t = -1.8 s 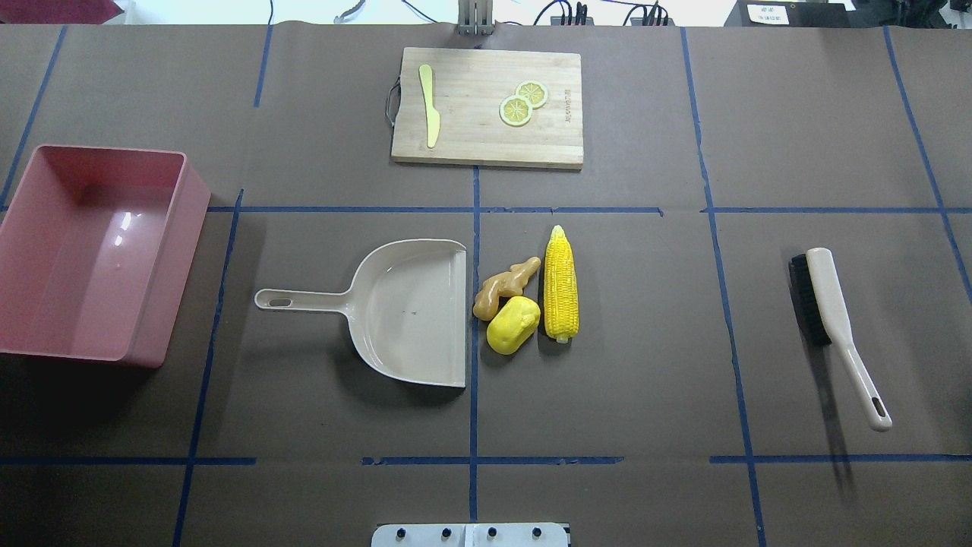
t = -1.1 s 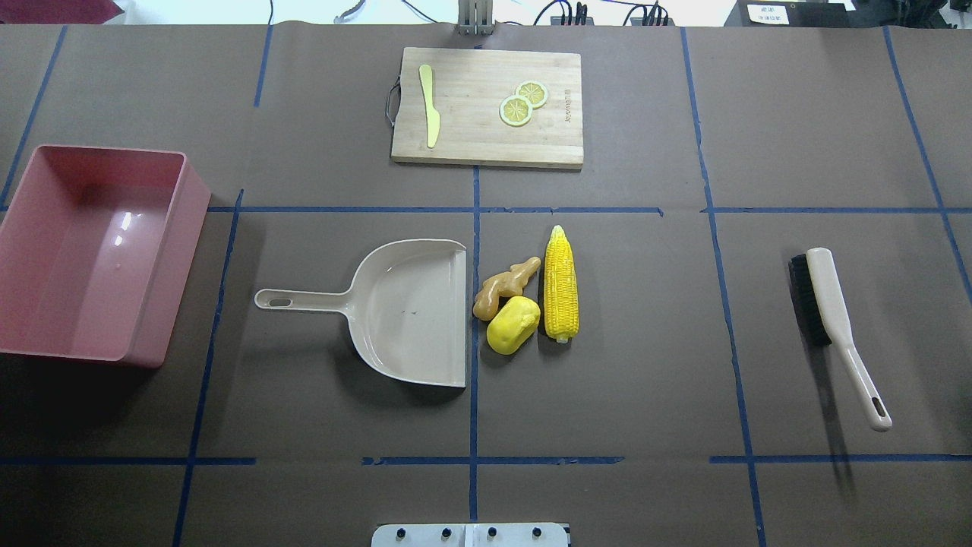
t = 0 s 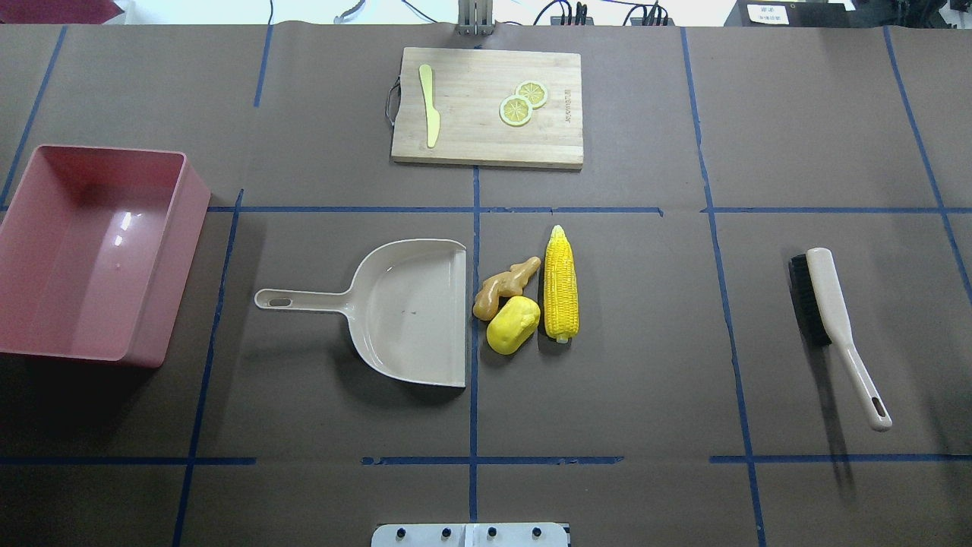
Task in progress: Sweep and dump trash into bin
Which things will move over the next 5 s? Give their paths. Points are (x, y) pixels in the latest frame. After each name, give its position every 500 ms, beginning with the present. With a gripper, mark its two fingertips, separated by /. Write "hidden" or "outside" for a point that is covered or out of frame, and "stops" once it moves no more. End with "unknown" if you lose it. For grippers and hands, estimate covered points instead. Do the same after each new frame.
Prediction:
white brush with black bristles: (834, 325) (834, 325) (834, 325) (834, 325) (834, 325) (834, 325) (820, 324) (799, 322) (747, 324) (703, 326) (672, 336)
robot's left gripper: outside (20, 195)/(45, 230) (122, 187)/(144, 232) (163, 199)/(185, 246) (170, 201)/(192, 247) (179, 208)/(202, 254) (205, 209)/(227, 257) (244, 230)/(261, 281) (275, 255)/(277, 311) (296, 271)/(291, 328) (304, 279)/(298, 334)
robot's right gripper: outside (920, 285)/(970, 286) (865, 321)/(920, 327) (840, 352)/(900, 358) (836, 380)/(897, 383) (829, 390)/(885, 391) (835, 390)/(862, 390) (807, 391)/(823, 390) (762, 396)/(778, 394) (707, 394)/(724, 392) (678, 409)/(695, 407)

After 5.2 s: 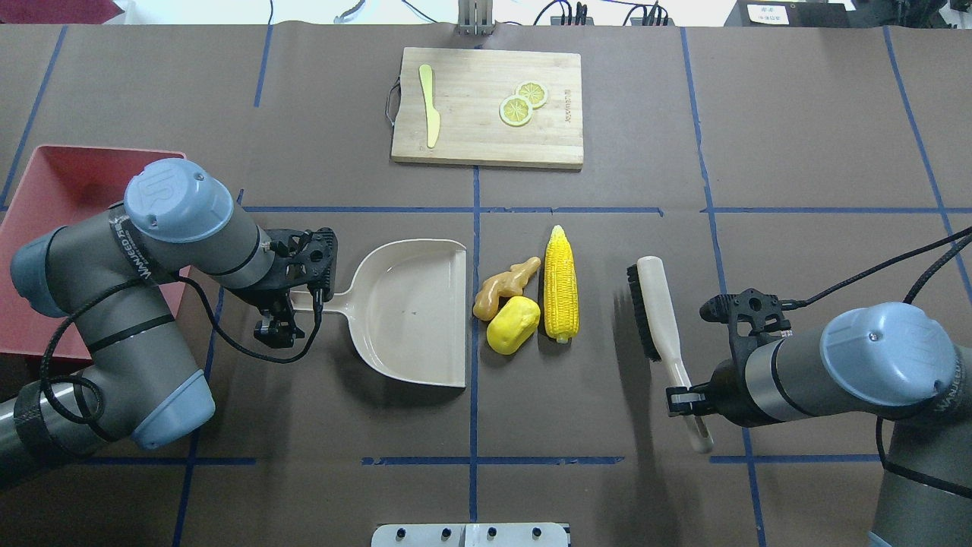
beige dustpan: (398, 310) (398, 309) (398, 305) (398, 304) (400, 302) (405, 297) (413, 295) (426, 298) (435, 302) (453, 311) (462, 318)
white brush with black bristles: (662, 339) (651, 339) (645, 342) (632, 347) (623, 351) (612, 345) (598, 340) (583, 334) (561, 328) (537, 325) (526, 325)
yellow corn cob: (560, 286) (560, 286) (560, 286) (560, 286) (560, 286) (560, 286) (557, 285) (549, 284) (529, 282) (492, 295) (480, 308)
tan ginger root: (504, 287) (504, 287) (504, 287) (504, 287) (505, 287) (507, 286) (510, 284) (514, 279) (502, 269) (462, 287) (455, 297)
yellow toy potato: (513, 325) (513, 325) (513, 325) (513, 325) (513, 325) (513, 325) (514, 330) (515, 343) (510, 359) (533, 373) (549, 372)
robot's left gripper: (304, 284)/(298, 335) (303, 287)/(299, 328) (305, 288)/(302, 308) (306, 286)/(303, 305) (307, 282)/(304, 302) (312, 285)/(309, 305) (318, 275)/(316, 295) (326, 282)/(324, 302) (335, 286)/(333, 306) (348, 296)/(346, 316) (358, 308)/(357, 328)
robot's right gripper: (670, 409)/(687, 408) (657, 409)/(673, 408) (650, 412)/(667, 411) (632, 416)/(648, 416) (621, 422)/(638, 423) (610, 415)/(627, 415) (599, 408)/(615, 408) (583, 402)/(599, 403) (554, 395)/(571, 395) (529, 392)/(546, 393) (515, 394)/(532, 395)

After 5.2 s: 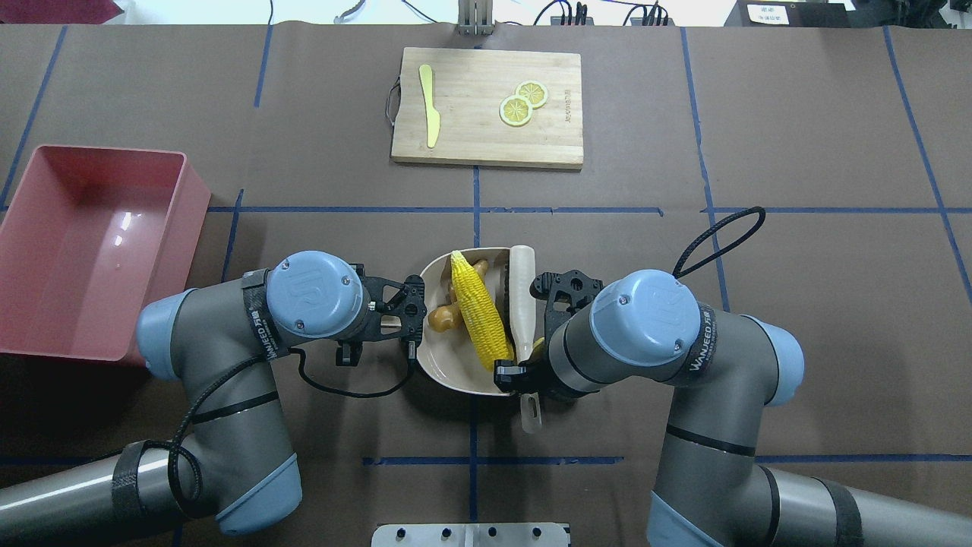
beige dustpan: (463, 321) (460, 322) (458, 322) (453, 325) (450, 336) (460, 331) (468, 339) (475, 348) (478, 353) (477, 348) (473, 333)
white brush with black bristles: (522, 325) (545, 301) (593, 298) (617, 339) (613, 364) (605, 391) (575, 399) (544, 406) (529, 379) (527, 361) (553, 338)
yellow corn cob: (480, 313) (477, 316) (475, 316) (469, 317) (469, 328) (484, 324) (486, 335) (488, 348) (476, 344) (467, 338) (469, 328)
tan ginger root: (457, 299) (456, 299) (454, 299) (450, 300) (450, 308) (458, 306) (468, 309) (478, 313) (481, 316) (484, 311) (475, 300)
yellow toy potato: (553, 369) (557, 369) (554, 368) (554, 369) (554, 369) (554, 369) (532, 378) (508, 387) (489, 391) (489, 387) (489, 373)
robot's left gripper: (359, 310)/(358, 330) (357, 311)/(355, 331) (356, 310)/(355, 330) (348, 302)/(345, 322) (347, 301)/(342, 320) (357, 291)/(351, 310) (362, 296)/(356, 315) (369, 311)/(364, 330) (373, 320)/(368, 340) stops
robot's right gripper: (513, 392)/(530, 394) (532, 367)/(549, 369) (594, 370)/(612, 373) (613, 409)/(631, 411) (607, 432)/(625, 434) (599, 459)/(617, 462) (566, 495)/(584, 497) (530, 480)/(548, 482) (508, 450)/(526, 453) (502, 436)/(520, 439) (538, 399)/(557, 404)

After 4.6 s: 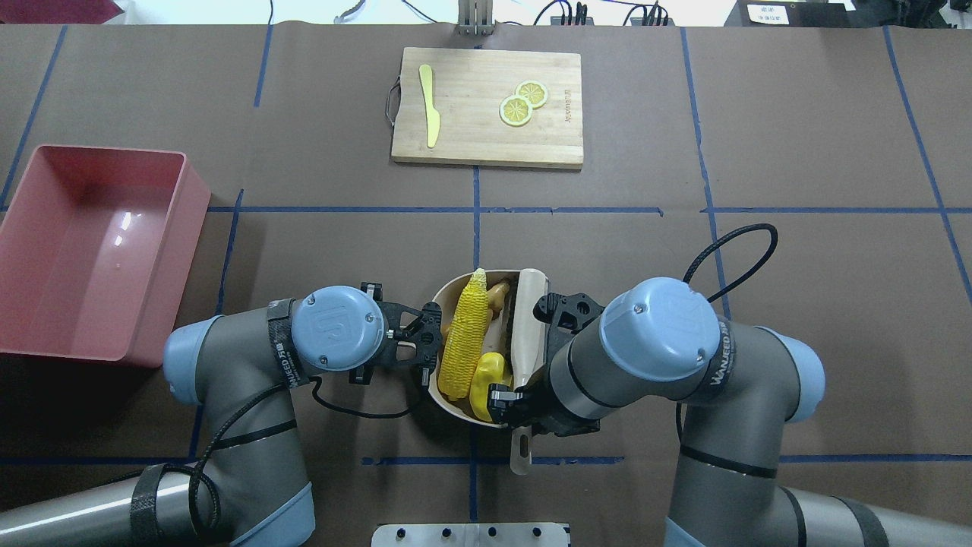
beige dustpan: (477, 346) (471, 329) (466, 310) (445, 252) (366, 187) (231, 151) (78, 128) (6, 109) (0, 106) (0, 94) (0, 96)
white brush with black bristles: (527, 357) (562, 331) (597, 305) (652, 285) (726, 271) (768, 266) stops
yellow corn cob: (465, 336) (470, 325) (475, 313) (455, 257) (376, 192) (243, 154) (91, 126) (13, 101) (5, 121) (19, 218) (68, 263)
tan ginger root: (484, 310) (472, 297) (460, 283) (436, 230) (356, 169) (225, 132) (75, 102) (4, 64) (0, 62) (11, 109) (98, 210)
yellow toy potato: (489, 386) (489, 368) (489, 350) (473, 292) (398, 224) (261, 188) (102, 167) (14, 150) (1, 170) (95, 272) (139, 253)
robot's left gripper: (374, 325)/(371, 345) (368, 312)/(366, 332) (361, 303)/(360, 323) (346, 267)/(348, 287) (266, 218)/(270, 239) (115, 177)/(118, 199) outside outside outside outside outside
robot's right gripper: (506, 429)/(524, 433) (553, 386)/(572, 392) (573, 377)/(592, 384) (626, 356)/(644, 363) (719, 342)/(737, 346) (764, 340)/(782, 343) (771, 336)/(788, 338) stops

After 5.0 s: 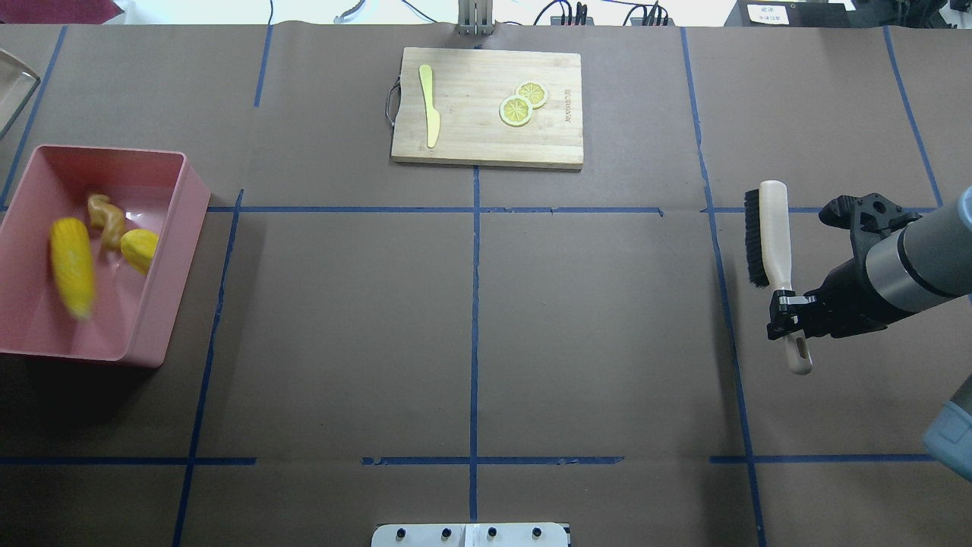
beige dustpan: (0, 96) (127, 138) (254, 181) (328, 244) (382, 309) (390, 315) stops
white brush with black bristles: (773, 261) (776, 262) (778, 263) (781, 263) (782, 263) (789, 268) (819, 290) (849, 312) (879, 336) (893, 350) (889, 347)
robot's left gripper: outside outside (119, 140)/(113, 162) (244, 248)/(239, 268) (276, 291)/(273, 312) (285, 300)/(282, 320) (283, 291)/(280, 319) (219, 198)/(222, 261) (123, 145)/(139, 208) (114, 142)/(131, 205) (114, 141)/(131, 204)
robot's right gripper: (768, 333)/(785, 336) (771, 334)/(788, 336) (773, 333)/(790, 336) (775, 335)/(792, 337) (778, 333)/(795, 335) (778, 333)/(795, 334) (780, 332)/(797, 334) (832, 361)/(849, 362) (892, 409)/(907, 410) (904, 420)/(920, 421) (897, 416)/(915, 418)

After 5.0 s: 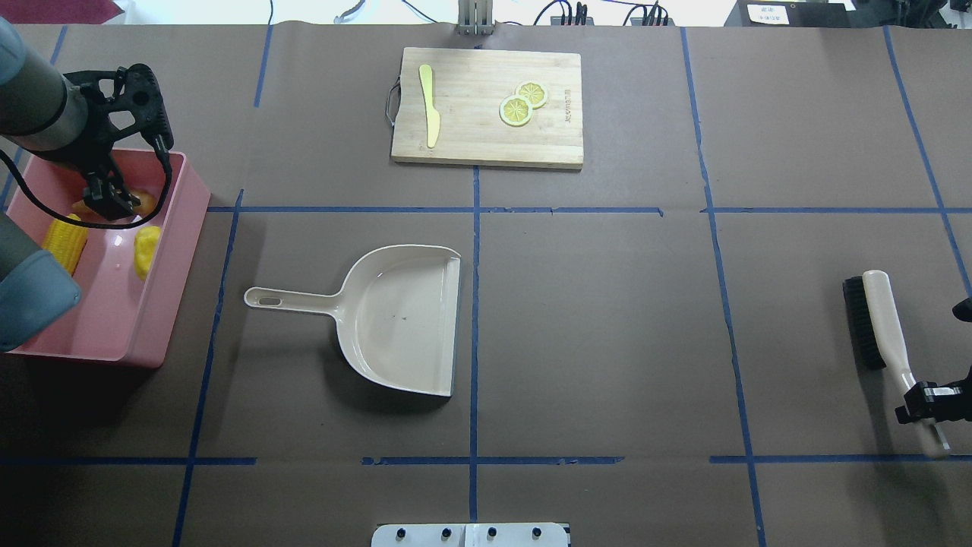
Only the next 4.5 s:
robot's left gripper: (114, 141)/(131, 204) (111, 142)/(129, 205) outside/(30, 185) outside outside outside outside outside stops
robot's right gripper: (897, 416)/(915, 417) (887, 409)/(933, 413) (931, 365)/outside outside outside outside outside outside outside outside

